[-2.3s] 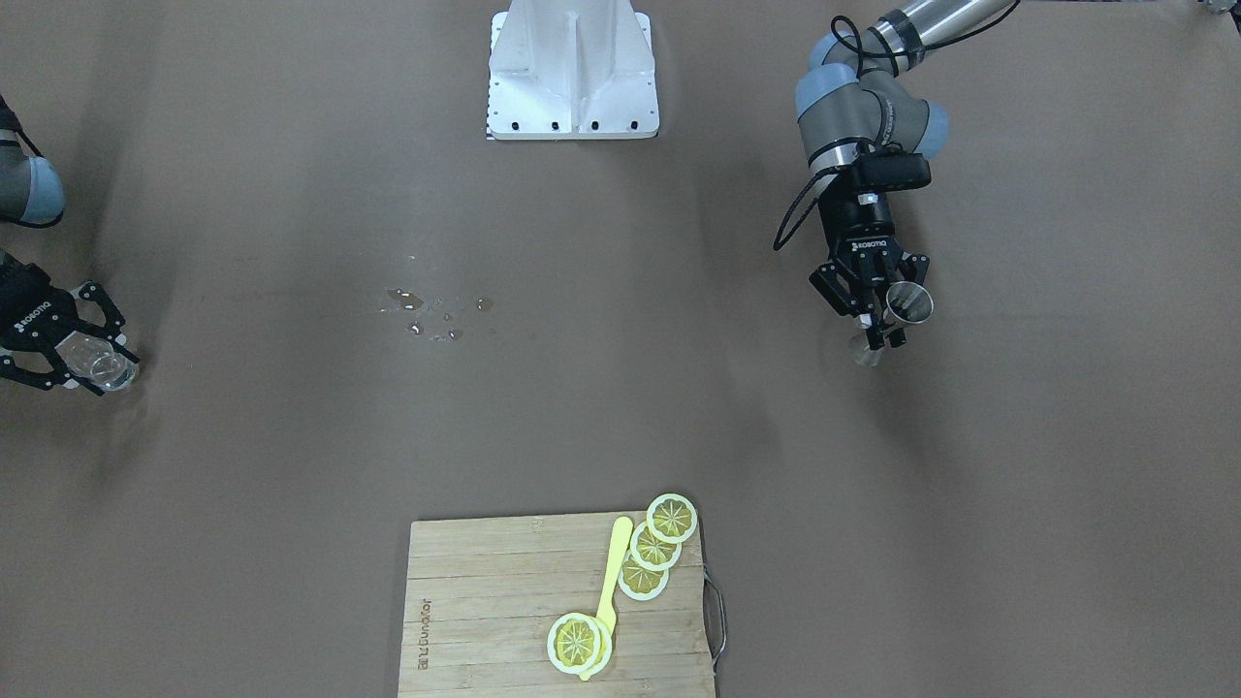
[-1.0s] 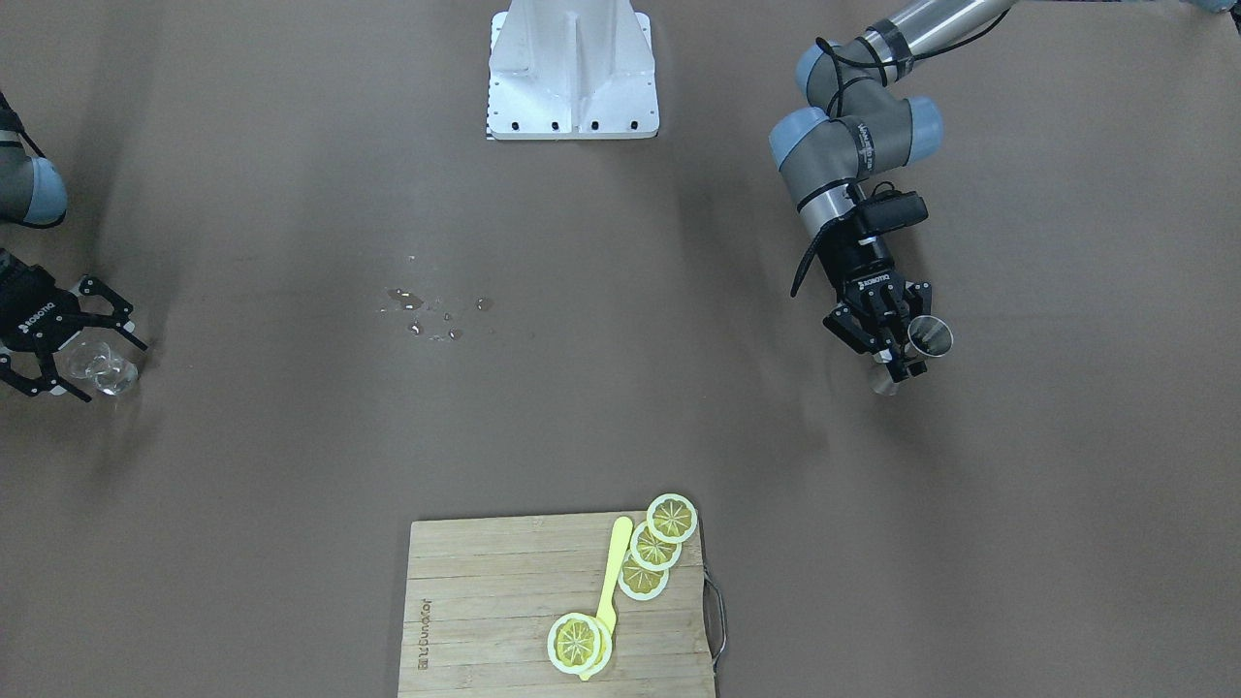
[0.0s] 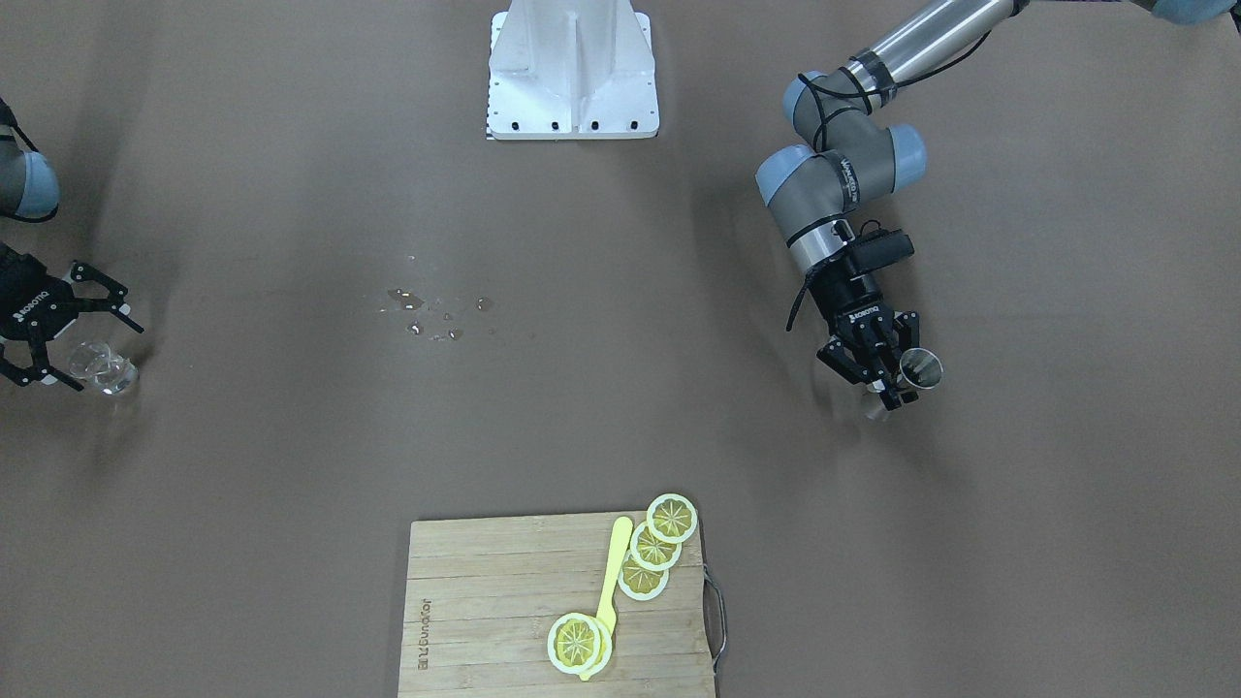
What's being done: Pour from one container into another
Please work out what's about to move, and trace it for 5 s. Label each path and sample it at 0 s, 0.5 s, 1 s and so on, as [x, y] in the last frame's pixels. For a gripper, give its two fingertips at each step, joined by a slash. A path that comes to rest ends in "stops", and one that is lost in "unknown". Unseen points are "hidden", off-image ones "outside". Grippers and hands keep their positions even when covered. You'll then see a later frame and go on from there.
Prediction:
robot's left gripper: [910, 403]/[896, 409] [909, 406]/[896, 412] [904, 406]/[890, 412] [898, 405]/[885, 410] [895, 404]/[882, 409] [900, 401]/[877, 410] [912, 384]/[855, 409] [914, 380]/[854, 405] [925, 372]/[862, 397] [942, 349]/[875, 375] [957, 308]/[884, 338]
robot's right gripper: [138, 334]/[82, 386] [107, 315]/[51, 368] [73, 300]/[14, 351] [69, 259]/[4, 302] [49, 222]/outside outside outside outside outside outside outside

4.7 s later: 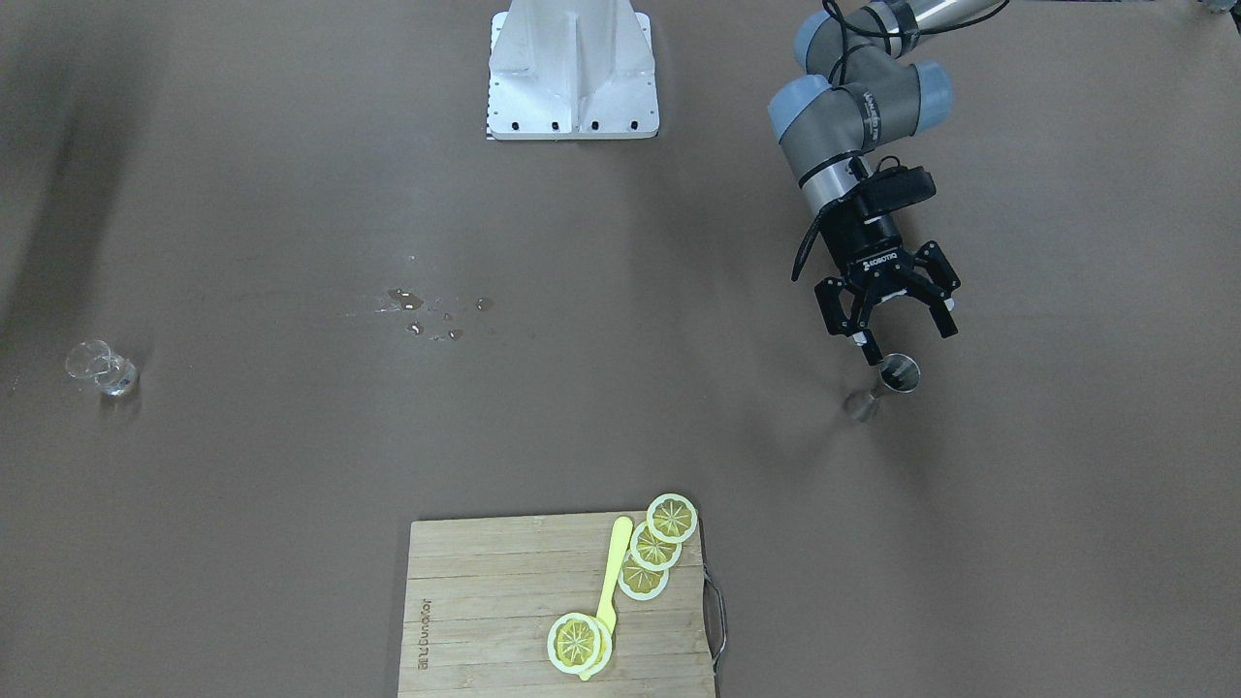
robot's left gripper: [950, 335]/[881, 362] [955, 297]/[881, 330] [925, 289]/[847, 323] [851, 299]/[774, 313] [783, 301]/[718, 290] [820, 317]/[749, 292] [950, 344]/[868, 308] [1174, 326]/[1074, 295] outside/[1198, 235] outside/[1237, 189] outside

